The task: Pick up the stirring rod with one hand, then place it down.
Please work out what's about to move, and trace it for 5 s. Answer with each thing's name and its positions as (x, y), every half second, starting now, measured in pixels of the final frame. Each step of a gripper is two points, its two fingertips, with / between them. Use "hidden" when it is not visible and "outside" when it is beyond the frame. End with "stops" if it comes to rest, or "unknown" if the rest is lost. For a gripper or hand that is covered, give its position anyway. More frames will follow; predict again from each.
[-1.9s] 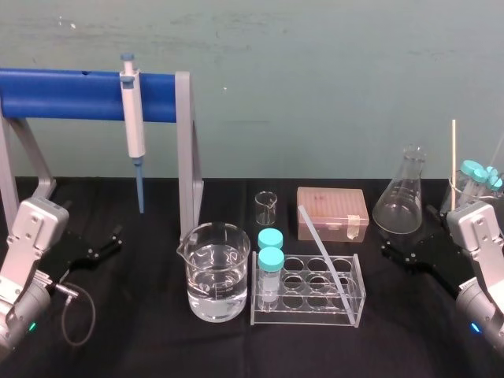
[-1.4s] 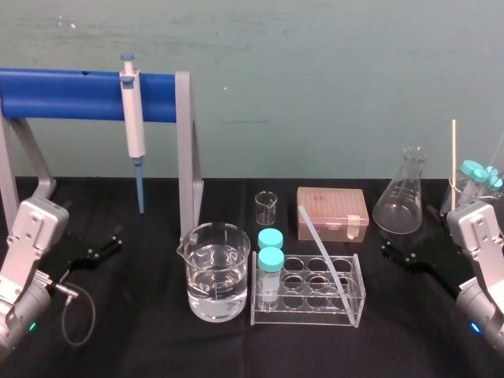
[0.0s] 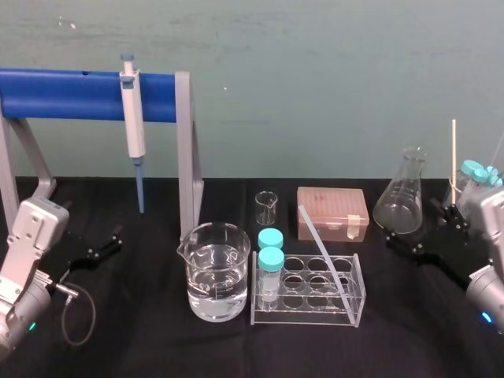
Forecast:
translucent white stirring rod: (328, 265) (328, 265) (328, 265) (328, 265) (328, 265) (328, 265) (328, 265) (334, 250) (342, 230) (350, 210) (358, 184)
robot's right gripper: (384, 224)/(427, 203) (351, 227)/(385, 207) (312, 252)/(340, 222) (297, 252)/(324, 224) (291, 255)/(317, 227) (294, 250)/(314, 230) (302, 244)/(309, 236) (307, 235)/(309, 232) (325, 210)/(328, 207) (339, 186)/(342, 183) (360, 127)/(363, 124)

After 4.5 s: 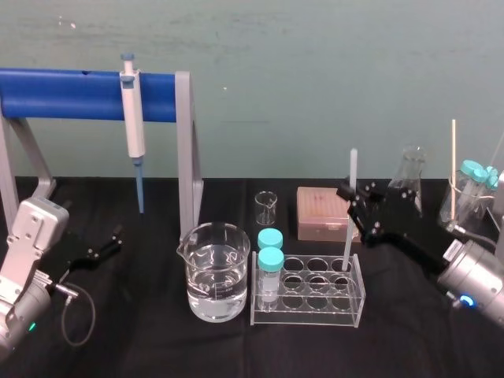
translucent white stirring rod: (350, 210) (358, 184) (366, 158) (365, 160) (363, 161) (364, 161) (363, 162) (362, 163) (361, 165) (357, 180) (352, 198)
robot's right gripper: (339, 186)/(342, 183) (360, 127)/(363, 124) (357, 126)/(360, 122) (355, 128)/(358, 125) (354, 129)/(357, 126) (355, 130)/(359, 127) (354, 131)/(358, 127) (353, 132)/(356, 128) (352, 134)/(355, 131) (351, 135)/(355, 132) (344, 158)/(347, 155)

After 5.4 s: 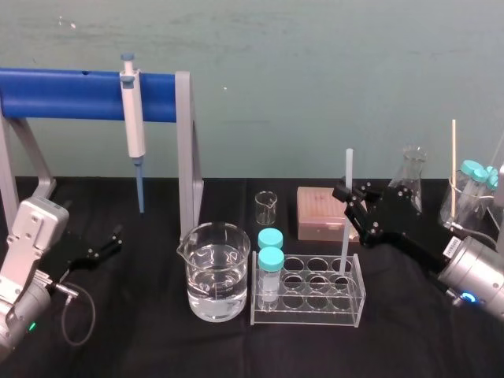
translucent white stirring rod: (347, 212) (344, 228) (341, 245) (339, 255) (336, 258) (332, 262) stops
robot's right gripper: (335, 187)/(338, 184) (329, 205)/(332, 202) (327, 226)/(330, 223) (325, 231)/(328, 229) (324, 231)/(328, 227) (314, 235)/(333, 219) (324, 218)/(358, 194) (388, 210)/(429, 199) (386, 217)/(427, 207) (386, 215)/(427, 205) unknown

